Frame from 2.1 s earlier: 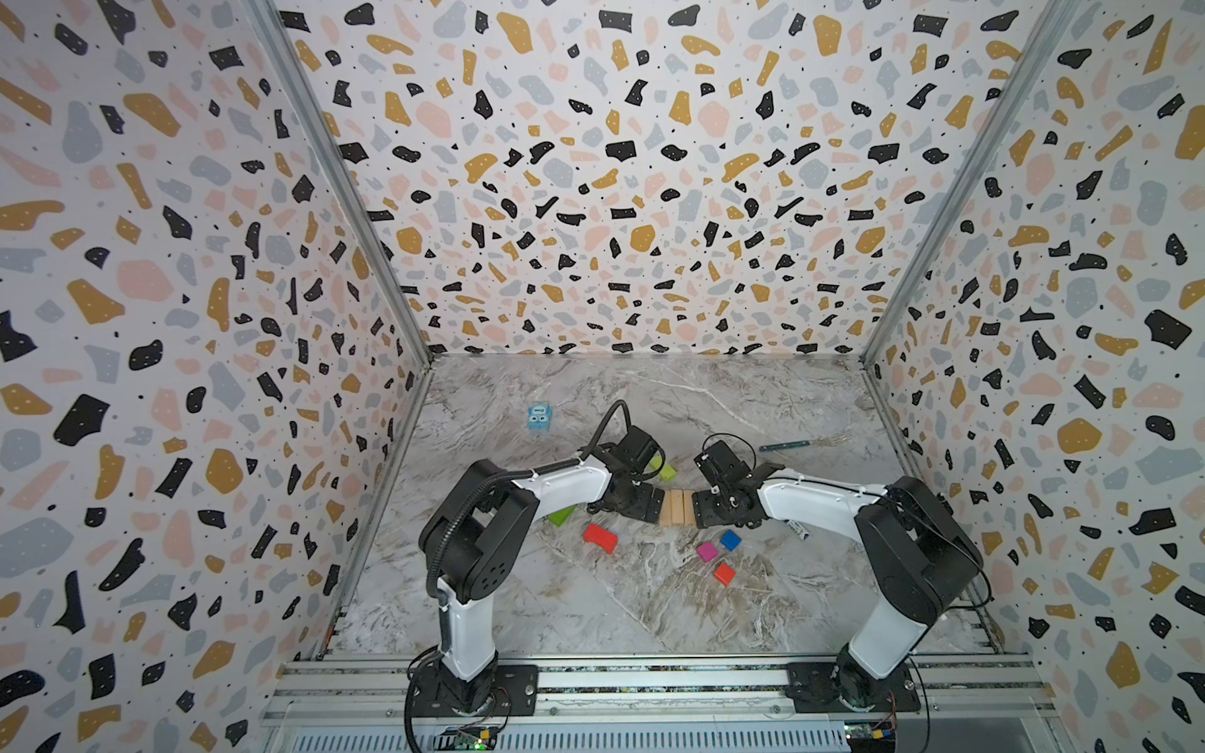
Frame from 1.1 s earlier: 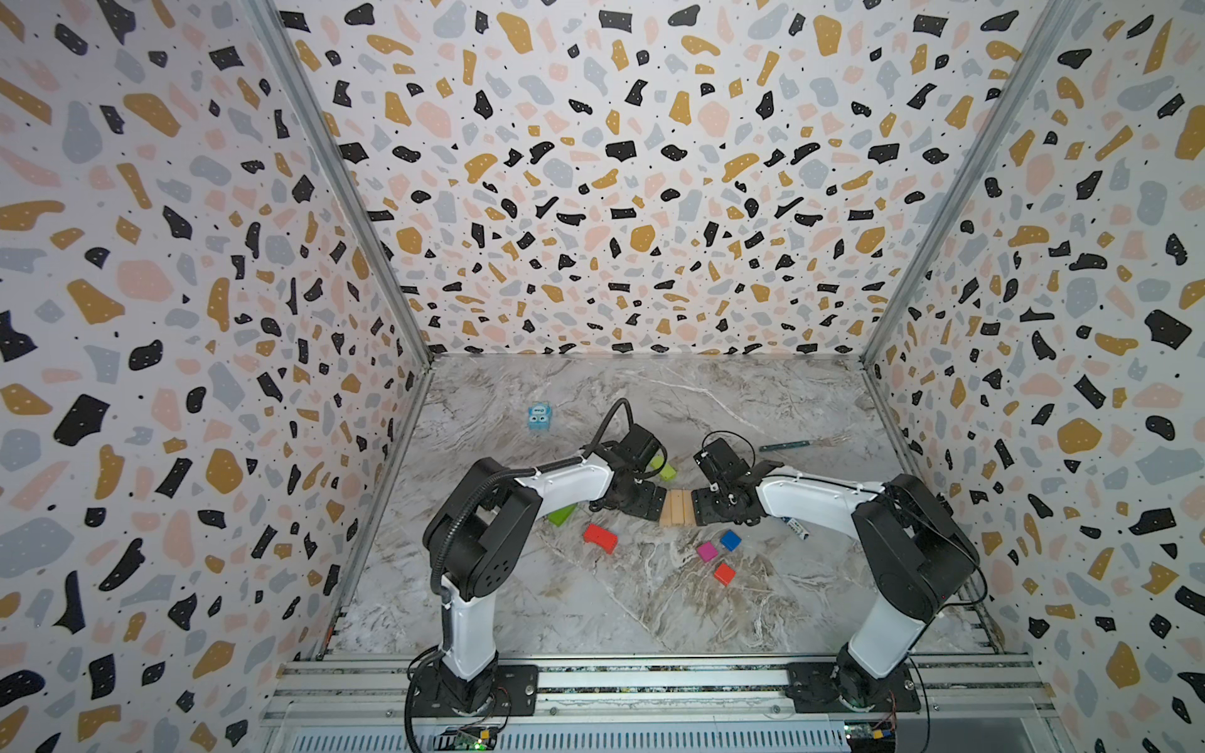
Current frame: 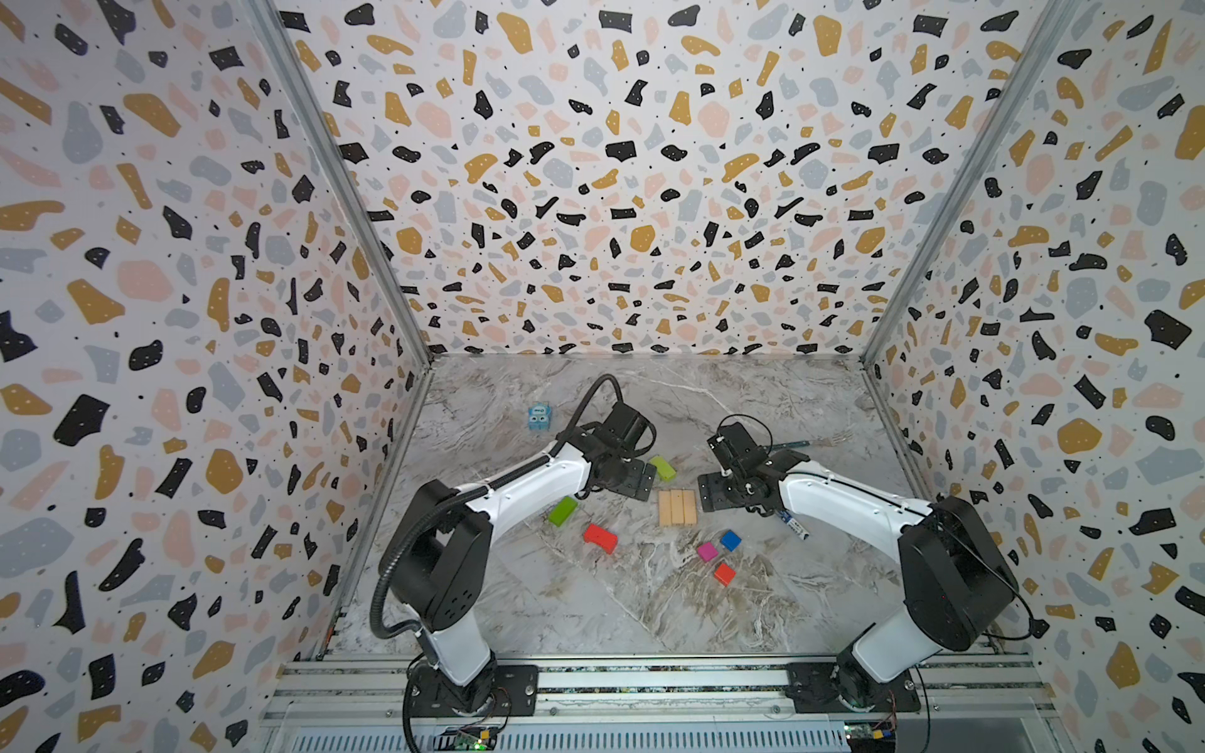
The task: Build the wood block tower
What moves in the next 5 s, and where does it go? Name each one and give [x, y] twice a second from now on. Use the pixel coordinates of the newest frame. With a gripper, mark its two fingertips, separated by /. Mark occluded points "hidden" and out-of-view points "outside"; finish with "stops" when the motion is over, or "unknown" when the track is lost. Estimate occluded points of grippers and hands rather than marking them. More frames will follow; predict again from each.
left gripper: [648, 499]/[653, 469] [614, 494]/[617, 463] [586, 487]/[587, 455] [573, 475]/[571, 442] stops
right gripper: [704, 510]/[700, 480] [692, 507]/[687, 476] [671, 503]/[666, 471] [638, 496]/[635, 466] [628, 477]/[626, 448] [639, 479]/[637, 451] [657, 487]/[653, 458] [665, 479]/[663, 451] [654, 471]/[654, 443] stops

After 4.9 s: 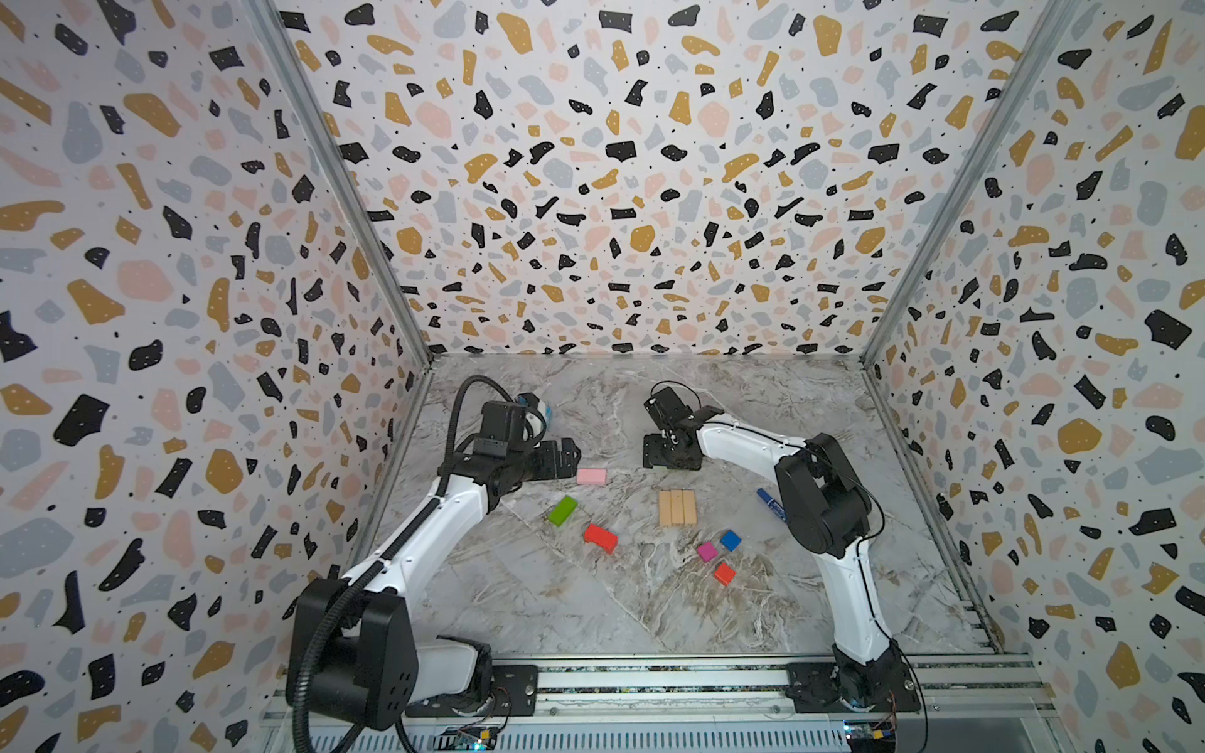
right gripper: [646, 467]/[646, 441] [650, 467]/[650, 441] [666, 471]/[663, 444] [668, 473]/[665, 446] [667, 468]/[665, 442] [667, 466]/[665, 443] [669, 465]/[667, 445] [671, 464]/[669, 447] [671, 473]/[669, 458] [666, 497]/[666, 482] [664, 501]/[664, 486]

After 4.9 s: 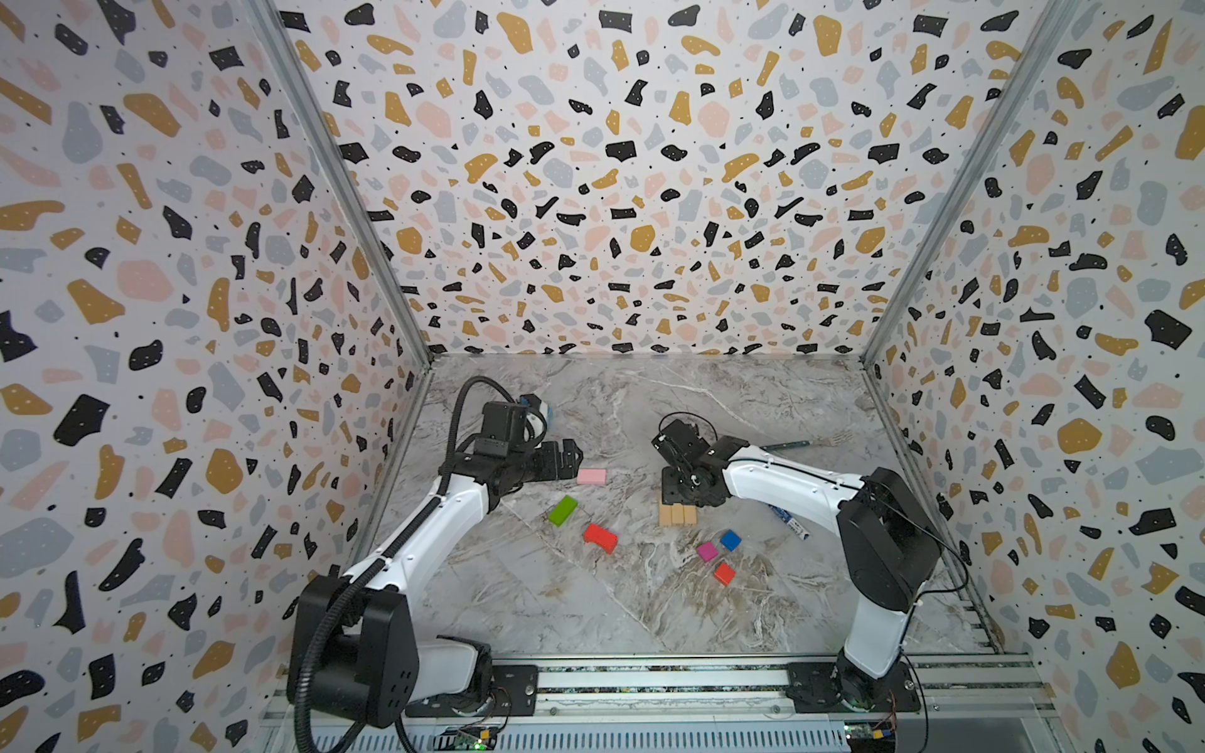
left gripper: [576, 476]/[574, 442] [576, 476]/[574, 442] [576, 476]/[574, 442] [576, 476]/[574, 442] [576, 476]/[574, 442] [576, 476]/[574, 442] [576, 476]/[574, 442] [576, 476]/[574, 442] [575, 476]/[573, 442] [574, 474]/[570, 442] [557, 463]/[548, 435]
right gripper: [665, 501]/[665, 486] [663, 503]/[663, 488] [663, 505]/[663, 489] [663, 505]/[663, 490] [663, 506]/[663, 491] [663, 507]/[663, 491] [663, 508]/[663, 491] [663, 508]/[663, 491] [656, 505]/[654, 479] [651, 499]/[646, 469] [631, 505]/[618, 476]

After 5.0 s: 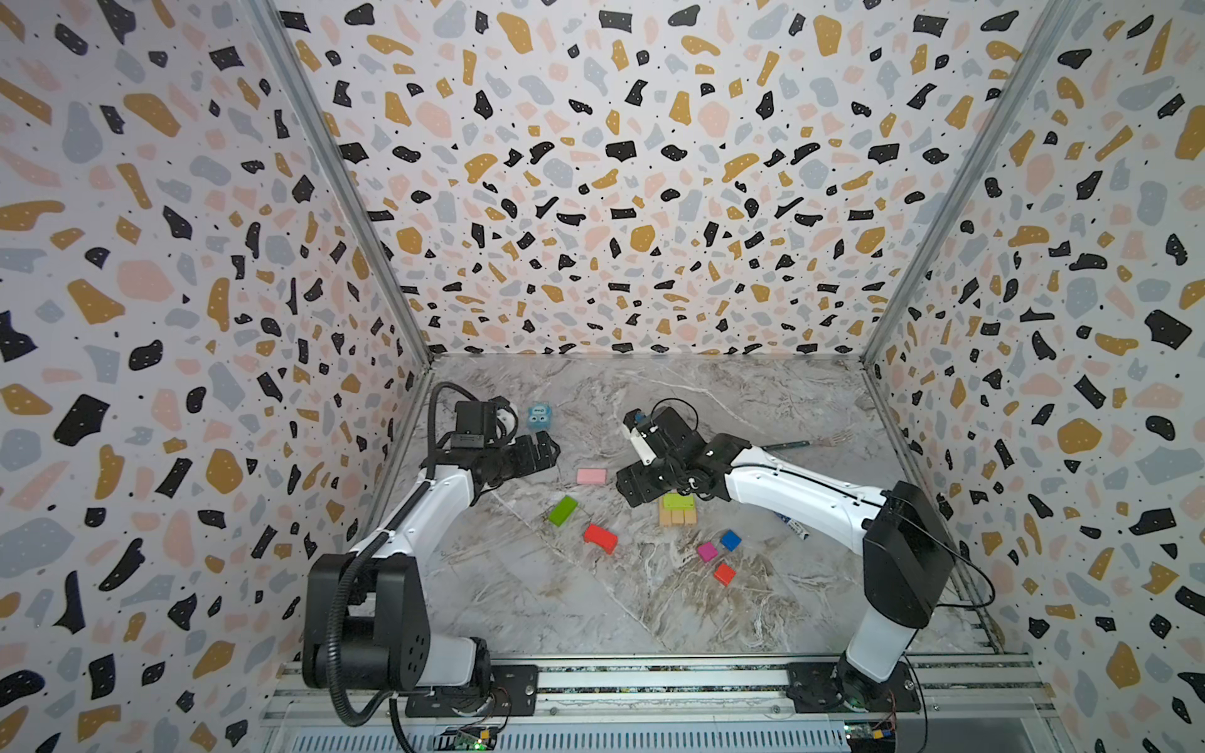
left gripper: [557, 463]/[548, 435] [539, 453]/[525, 429] [531, 448]/[515, 426] [529, 446]/[512, 425] [529, 446]/[512, 425] [531, 448]/[515, 425] [566, 462]/[558, 433] [588, 474]/[585, 442] stops
right gripper: [631, 505]/[618, 476] [593, 529]/[575, 504] [572, 537]/[553, 515] [563, 541]/[545, 520] [563, 532]/[551, 520] [571, 516]/[561, 503] [618, 494]/[613, 479] [653, 511]/[651, 495] [664, 522]/[663, 507] stops

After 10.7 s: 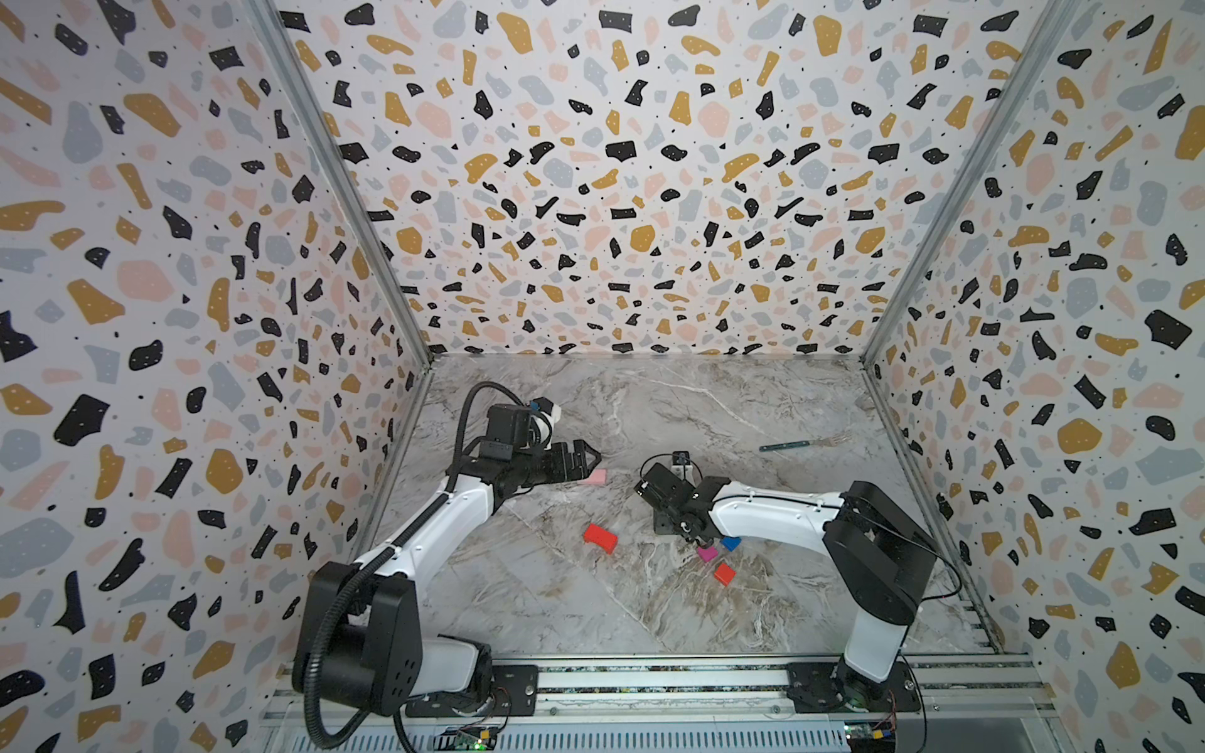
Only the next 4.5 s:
right gripper: [659, 531]/[659, 516] [659, 531]/[659, 516] [659, 531]/[659, 516] [659, 531]/[659, 516] [659, 531]/[659, 516] [659, 531]/[659, 515] [657, 531]/[657, 513] [656, 532]/[656, 508] [655, 533]/[655, 505] [674, 521]/[672, 491]

